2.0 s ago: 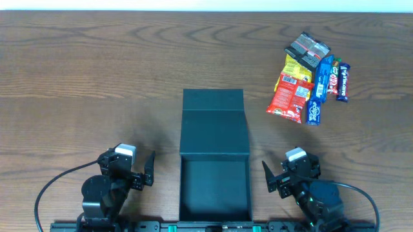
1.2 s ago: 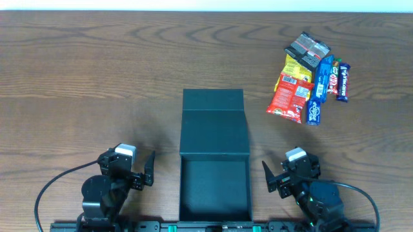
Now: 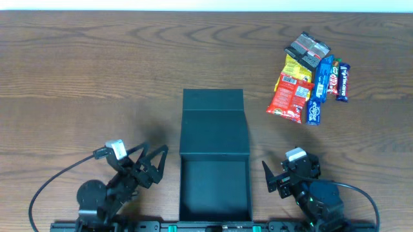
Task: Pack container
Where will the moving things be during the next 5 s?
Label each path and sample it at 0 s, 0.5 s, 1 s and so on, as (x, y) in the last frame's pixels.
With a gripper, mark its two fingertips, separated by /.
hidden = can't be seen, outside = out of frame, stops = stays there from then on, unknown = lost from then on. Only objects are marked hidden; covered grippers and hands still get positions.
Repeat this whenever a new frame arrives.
dark green box with open lid: (215, 155) (215, 155) (215, 155) (215, 155) (214, 152) (215, 135) (210, 99) (209, 79) stops
robot's left gripper: (147, 145)/(165, 150) (142, 148)/(167, 148) (163, 159)/(190, 166) (170, 165)/(187, 168) (182, 167)/(183, 167) (182, 148)/(183, 148) (179, 103)/(180, 103) (180, 84)/(180, 84) (183, 86)/(183, 86) (182, 86)/(183, 86) (169, 77)/(197, 76)

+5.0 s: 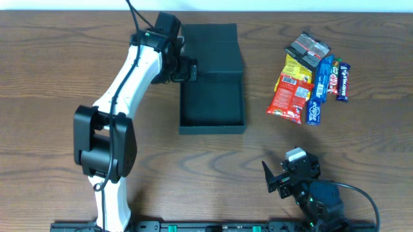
Haribo candy bag: (308, 50) (308, 50) (308, 50) (308, 50) (308, 50) (308, 50) (308, 50) (313, 47) (305, 46) (249, 37) (210, 106)
robot's left gripper: (169, 77)/(197, 76) (160, 69)/(192, 72) (160, 71)/(191, 74) (163, 56)/(194, 60) (160, 44)/(192, 49) (158, 44)/(191, 49) (158, 46)/(190, 51) (158, 46)/(190, 51) (154, 45)/(187, 50) (98, 38)/(132, 35) (79, 38)/(113, 32)
robot's right gripper: (264, 163)/(295, 149) (259, 158)/(290, 143) (258, 159)/(269, 140) (285, 106)/(304, 107) (295, 43)/(318, 50) (284, 39)/(312, 44) (287, 56)/(312, 52) (302, 52)/(302, 52) (294, 45)/(294, 45) (262, 26)/(262, 26) (210, 90)/(210, 90)

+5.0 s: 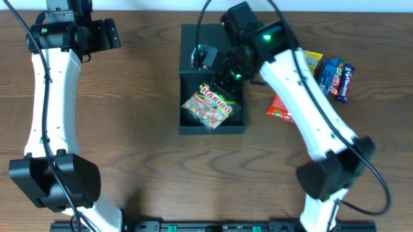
Haribo candy bag: (210, 106) (210, 111) (210, 109) (210, 107) (209, 108) (208, 112) (210, 113) (209, 112) (208, 112) (200, 108) (198, 109)
robot's left gripper: (79, 38)/(113, 32) (79, 38)/(113, 32) (80, 40)/(114, 34) (117, 57)/(118, 57) (164, 94)/(164, 94) (175, 104)/(176, 104) stops
robot's right gripper: (210, 90)/(210, 90) (202, 88)/(202, 88) (202, 89)/(208, 81) (214, 99)/(214, 99) (229, 104)/(229, 104) (221, 104)/(221, 104) (205, 102)/(205, 102) (221, 108)/(221, 108) (226, 123)/(226, 123) (217, 112)/(217, 112) (216, 115)/(216, 115)

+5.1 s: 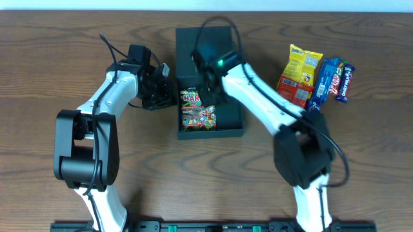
red snack bag: (290, 99) (290, 99) (290, 99) (285, 98) (283, 72) (247, 81) (203, 99) (200, 105) (199, 108) stops
robot's left gripper: (177, 102)/(177, 102) (177, 102)/(177, 102) (177, 102)/(177, 101) (177, 101)/(178, 100) (173, 99)/(174, 99) (159, 87)/(159, 87) stops
robot's right gripper: (213, 101)/(213, 101) (276, 65)/(294, 65) (294, 98)/(310, 101) (290, 100)/(291, 100) (291, 74)/(292, 75) (234, 71)/(235, 71) (207, 94)/(208, 94) (200, 104)/(201, 104) (200, 92)/(221, 94) (275, 54)/(299, 57) (283, 64)/(305, 68)

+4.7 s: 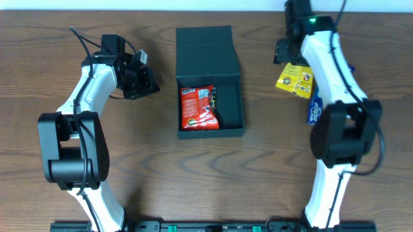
yellow snack bag: (300, 71) (300, 71) (302, 70) (278, 64) (228, 78) (201, 98) (198, 103) (195, 105) stops
robot's left gripper: (158, 88)/(158, 88) (158, 88)/(158, 88) (157, 88)/(158, 88) (155, 87)/(155, 86) (131, 78)/(131, 78) (117, 81)/(118, 81) (117, 82)/(118, 81) (117, 82)/(118, 82) (122, 83)/(122, 82) (133, 83)/(134, 83) (133, 83)/(134, 83)
robot's right gripper: (284, 58)/(307, 62) (283, 63)/(303, 67) (297, 71)/(298, 71) (279, 50)/(280, 50) (212, 82)/(212, 82) (203, 103)/(203, 103) (186, 105)/(190, 104) (179, 101)/(202, 94) (190, 90)/(190, 90) (188, 109)/(188, 109) (188, 108)/(188, 108)

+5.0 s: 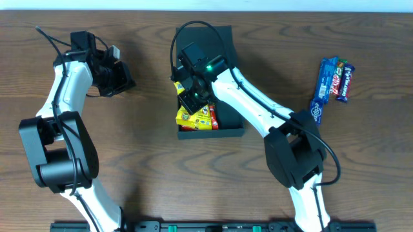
robot's left gripper: (133, 83)/(134, 83) (133, 82)/(134, 82) (133, 82)/(134, 82) (133, 82)/(134, 82) (135, 83)/(136, 83) (170, 93)/(170, 93) (175, 94)/(176, 93) stops
robot's right gripper: (188, 108)/(188, 108) (189, 114)/(189, 114) (180, 91)/(180, 91) (184, 96)/(184, 96) (196, 81)/(196, 81) (223, 104)/(223, 104) (211, 109)/(211, 109) (228, 71)/(228, 71) (306, 69)/(329, 74) (321, 70)/(341, 78) (315, 75)/(333, 82)

